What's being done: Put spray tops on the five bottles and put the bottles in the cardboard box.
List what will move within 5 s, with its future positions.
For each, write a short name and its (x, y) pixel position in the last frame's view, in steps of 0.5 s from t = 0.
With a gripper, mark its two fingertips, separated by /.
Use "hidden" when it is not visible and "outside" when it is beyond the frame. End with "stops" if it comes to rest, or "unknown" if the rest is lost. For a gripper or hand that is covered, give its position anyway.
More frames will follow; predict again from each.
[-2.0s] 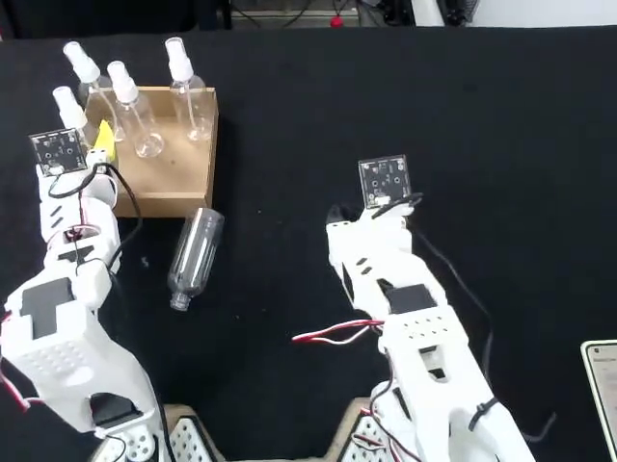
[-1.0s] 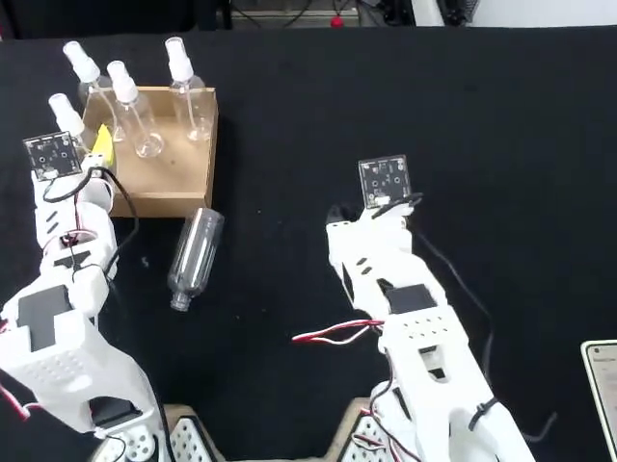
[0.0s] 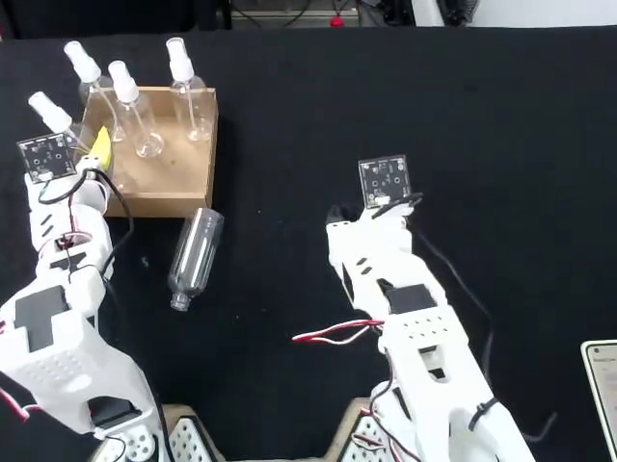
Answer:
clear plastic bottle: (96, 157) (99, 158) (100, 159) (101, 156) (109, 151) (114, 156) (116, 158) stops
white spray top: (61, 122) (59, 126) (59, 127) (53, 128) (44, 136) (48, 142) (50, 144) hidden hidden hidden hidden
left gripper: (104, 126)/(63, 142) (103, 126)/(63, 142) (103, 126)/(63, 142) (88, 121)/(60, 139) (69, 108)/(43, 132) (69, 114)/(44, 138) (83, 122)/(54, 153) (104, 123)/(71, 163) (112, 124)/(81, 166) (114, 126)/(84, 167) (117, 129)/(89, 170)

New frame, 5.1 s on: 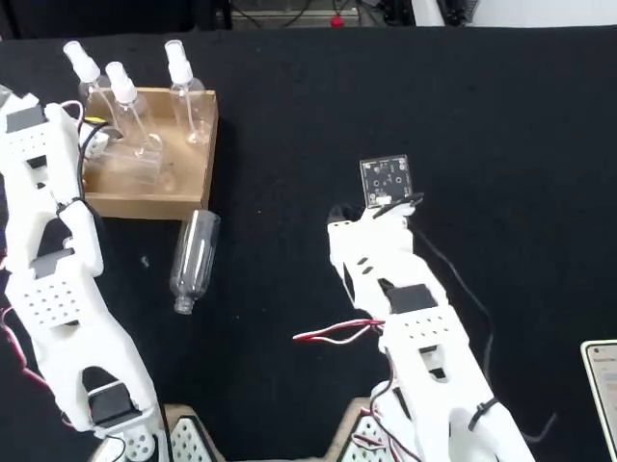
clear plastic bottle: (116, 161) (114, 171) (108, 167) (98, 159) (84, 154) (79, 152) (73, 141) (65, 151) (57, 180) (58, 171) (64, 147)
white spray top: hidden hidden hidden (70, 121) (63, 118) (58, 115) (48, 105) (37, 113) (21, 134) (17, 119) (32, 96)
left gripper: (118, 130)/(91, 170) (108, 146)/(89, 173) (104, 135)/(82, 162) (100, 123)/(74, 147) (90, 112)/(61, 135) (84, 108)/(55, 132) (76, 95)/(46, 122) (71, 96)/(35, 132) (65, 115)/(24, 157) (62, 109)/(26, 145) (75, 100)/(39, 124)

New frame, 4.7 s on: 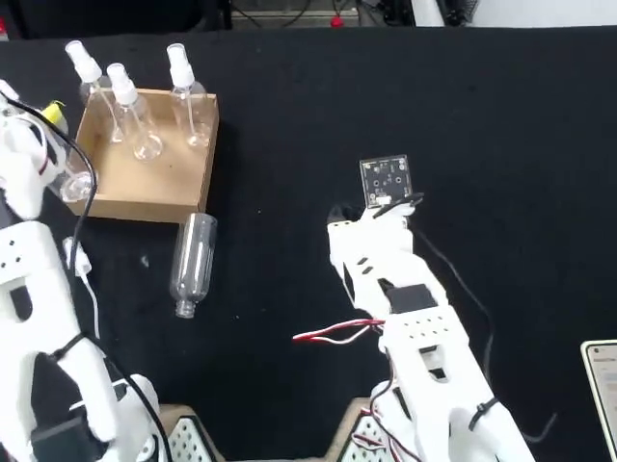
clear plastic bottle: (60, 164) (67, 137) (77, 142) (73, 135) (76, 139) (82, 146) (94, 157) (104, 159) (102, 158) stops
white spray top: (17, 110) (42, 87) (54, 95) (48, 89) (51, 94) (56, 101) (67, 111) (78, 113) (76, 112) stops
left gripper: (61, 104)/(29, 136) (85, 98)/(46, 116) (91, 102)/(58, 119) (85, 93)/(53, 115) (88, 100)/(56, 120) (93, 108)/(62, 127) (100, 119)/(73, 137) (106, 126)/(81, 141) (105, 125)/(80, 140) stops

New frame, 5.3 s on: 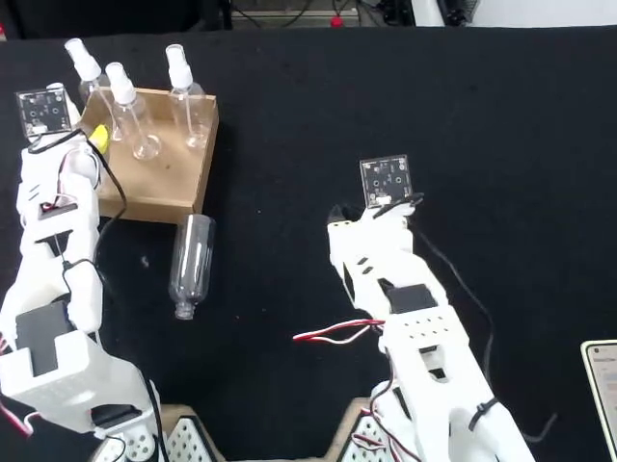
clear plastic bottle: (95, 158) (98, 158) (117, 159) (130, 161) (137, 164) (139, 167) (141, 170) (142, 172) stops
white spray top: (71, 114) (72, 114) (88, 117) (100, 121) (107, 125) (109, 128) (111, 129) (113, 131) (120, 132) stops
clear bottle with spray top: (98, 92) (99, 92) (104, 91) (115, 92) (118, 94) stops
clear bottle with spray top: (133, 114) (133, 114) (135, 114) (144, 113) (147, 113) (149, 113) (151, 113) (152, 114) (153, 111) stops
left gripper: (104, 125)/(72, 141) (104, 124)/(70, 143) (102, 125)/(71, 149) (107, 133)/(87, 164) (115, 137)/(100, 169) (124, 139)/(108, 169) (133, 141)/(116, 169) (141, 142)/(121, 168) (157, 138)/(132, 167) (160, 143)/(133, 170) (153, 139)/(128, 169)

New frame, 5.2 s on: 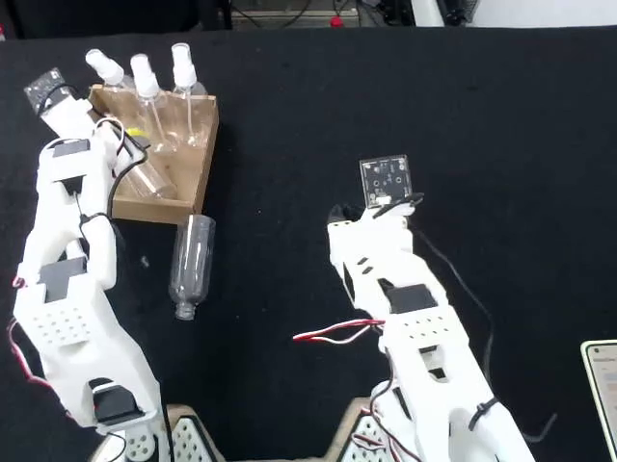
clear plastic bottle: (146, 171) (145, 171) (142, 173) (132, 171) (113, 167) (86, 169) (70, 170) hidden (2, 272) (6, 262) (14, 252)
white spray top: (115, 135) (115, 135) (114, 134) (103, 126) (78, 121) (46, 132) (30, 137) (29, 141) (21, 146) stops
left gripper: (150, 138)/(126, 168) (150, 138)/(126, 168) (144, 144)/(123, 168) (135, 140)/(114, 164) (116, 132)/(93, 159) (92, 129)/(64, 162) (77, 127)/(46, 164) outside outside (2, 231)/(0, 258) (14, 223)/(0, 251)

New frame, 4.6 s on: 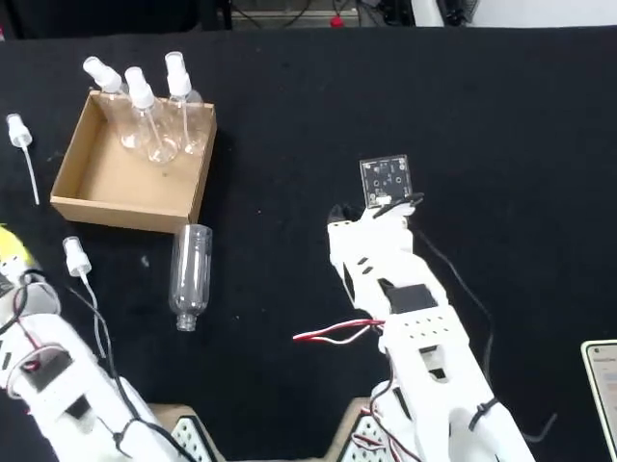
clear plastic bottle: (10, 251) (15, 252) (53, 299) (67, 327) (69, 335) stops
left gripper: (3, 225)/(0, 253) (16, 222)/(0, 250) (54, 267)/(29, 293) (79, 291)/(45, 316) (81, 294)/(43, 318) (14, 231)/(0, 265) (15, 146)/(0, 175) (17, 117)/(0, 151) (36, 113)/(12, 150) (45, 141)/(26, 158) outside

